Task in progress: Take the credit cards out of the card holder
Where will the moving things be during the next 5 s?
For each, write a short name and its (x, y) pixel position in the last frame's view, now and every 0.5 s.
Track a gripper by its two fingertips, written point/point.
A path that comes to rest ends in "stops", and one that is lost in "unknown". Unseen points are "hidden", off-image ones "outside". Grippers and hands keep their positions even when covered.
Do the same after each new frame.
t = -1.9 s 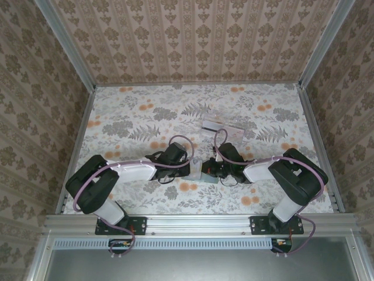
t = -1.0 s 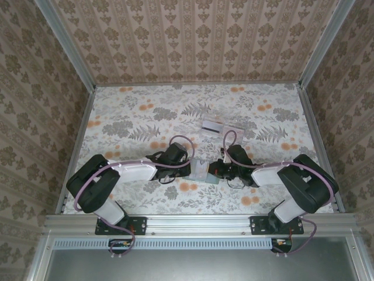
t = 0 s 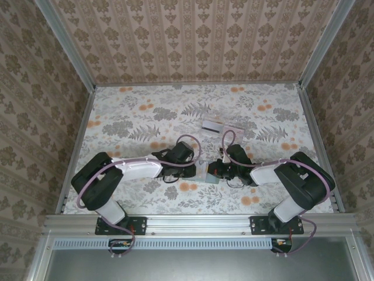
pale printed credit card: (201, 169) (203, 169) (216, 165) (227, 153) (212, 134) hidden hidden hidden hidden hidden hidden
robot's left gripper: (191, 172)/(193, 172) (192, 171)/(192, 171) (192, 171)/(192, 171) (187, 165)/(194, 165) (159, 163)/(176, 162) (145, 171)/(162, 168) (144, 174)/(161, 171) stops
robot's right gripper: (207, 170)/(207, 170) (209, 168)/(210, 169) (221, 164)/(221, 165) (231, 153)/(232, 153) (215, 134)/(215, 134) (211, 128)/(212, 128) (213, 127)/(213, 126) (212, 125)/(212, 125) (213, 127)/(213, 126) (213, 127)/(213, 125) (214, 124)/(215, 121)

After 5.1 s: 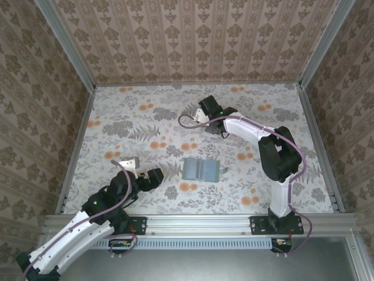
robot's left gripper: (144, 174)/(160, 170) (144, 174)/(161, 171) (153, 174)/(171, 170) (173, 167)/(186, 165) (182, 170)/(193, 168) (187, 169)/(196, 168) (186, 170)/(196, 169) (185, 170)/(195, 170) (190, 170)/(199, 170) (195, 171)/(206, 171) (194, 170)/(209, 170)
robot's right gripper: (214, 124)/(216, 121) (216, 121)/(217, 118) (219, 140)/(222, 139) (220, 169)/(222, 169) (217, 171)/(219, 171) stops

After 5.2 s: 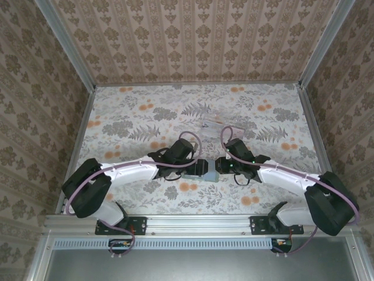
white card with black stripe: (196, 168) (196, 168) (196, 168) (196, 168) (196, 168) (205, 168) (214, 164) (218, 148) hidden hidden hidden
robot's left gripper: (191, 167)/(205, 168) (189, 167)/(193, 167) (187, 170)/(191, 170) (187, 170)/(191, 170) (187, 170)/(191, 170) (187, 170)/(190, 170) (187, 170)/(190, 170) (181, 160)/(191, 159) (156, 165)/(173, 165) (147, 170)/(163, 169) (146, 171)/(163, 169)
robot's right gripper: (216, 165)/(219, 165) (206, 164)/(210, 165) (201, 167)/(204, 168) (200, 167)/(202, 168) (202, 168)/(202, 168) (210, 168)/(210, 168) (220, 163)/(221, 163) (225, 146)/(226, 146) (210, 129)/(210, 129) stops

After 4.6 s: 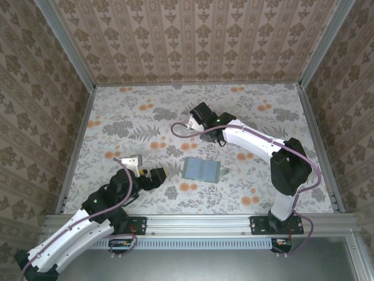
robot's left gripper: (147, 171)/(163, 169) (146, 171)/(163, 169) (146, 171)/(162, 169) (145, 171)/(162, 169) (145, 172)/(162, 169) (145, 172)/(162, 169) (145, 173)/(163, 170) (145, 160)/(165, 155) (120, 137)/(141, 131) (96, 140)/(116, 134) (107, 137)/(127, 134)
robot's right gripper: (210, 128)/(211, 127) (211, 127)/(211, 126) (211, 126)/(211, 126) (210, 129)/(211, 126) (212, 126)/(214, 121) (214, 123)/(216, 118) (219, 120)/(228, 114) (241, 138)/(263, 136) (254, 133)/(276, 136) (257, 126)/(279, 130) (253, 130)/(273, 132)

